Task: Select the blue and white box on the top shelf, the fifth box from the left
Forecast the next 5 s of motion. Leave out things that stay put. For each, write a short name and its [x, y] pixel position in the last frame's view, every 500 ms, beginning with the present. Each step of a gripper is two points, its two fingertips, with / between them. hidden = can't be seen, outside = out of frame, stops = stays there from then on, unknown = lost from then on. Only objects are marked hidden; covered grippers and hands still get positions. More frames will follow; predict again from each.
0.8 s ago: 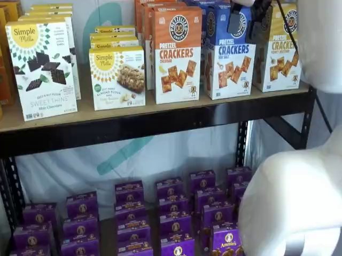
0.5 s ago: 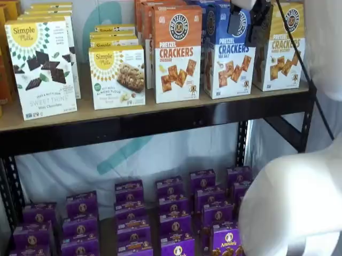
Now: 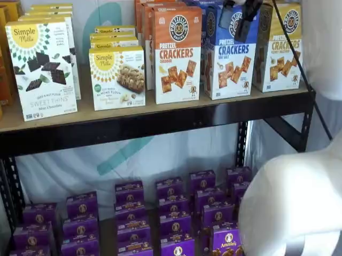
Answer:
black two-finger gripper: [224, 26]/[240, 41] [212, 9]/[223, 26] [215, 1]/[222, 19] [220, 0]/[226, 14] [220, 2]/[226, 18] [221, 5]/[227, 21] [222, 9]/[230, 25] [225, 15]/[234, 30] [227, 21]/[235, 33] [227, 27]/[234, 34] [227, 29]/[233, 35]

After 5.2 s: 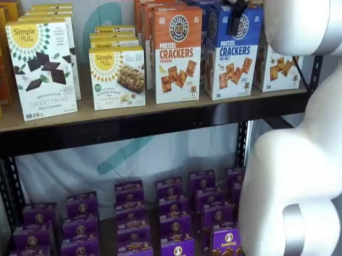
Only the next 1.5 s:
blue and white pretzel crackers box: [233, 52] [235, 51] [239, 52] [248, 62]
black two-finger gripper: [227, 29]/[232, 35] [229, 27]/[234, 33] [233, 26]/[238, 32] [242, 34]/[248, 41]

